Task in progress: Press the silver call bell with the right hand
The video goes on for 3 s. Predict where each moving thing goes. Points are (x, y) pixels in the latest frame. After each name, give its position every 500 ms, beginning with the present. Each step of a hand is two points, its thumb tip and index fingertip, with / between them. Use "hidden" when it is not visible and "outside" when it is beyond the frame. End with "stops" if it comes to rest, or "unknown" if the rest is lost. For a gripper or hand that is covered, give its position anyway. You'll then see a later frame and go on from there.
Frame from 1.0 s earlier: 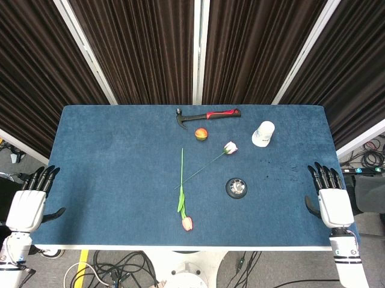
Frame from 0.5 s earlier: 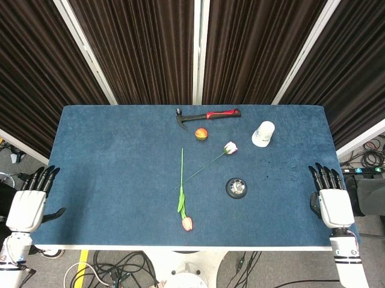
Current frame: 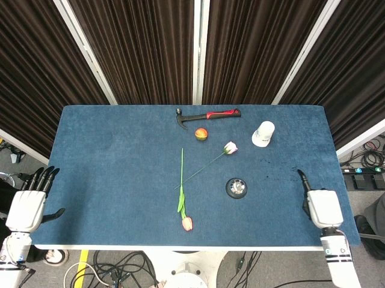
left robot hand: (64, 209)/(59, 169) (59, 208)/(52, 167) (57, 208)/(49, 168) stops
right robot hand: (309, 199)/(298, 170) (268, 203)/(253, 182) (258, 203)/(243, 183) (253, 202)/(238, 183) (253, 203)/(237, 184) (255, 202)/(240, 183) (259, 197)/(244, 176)

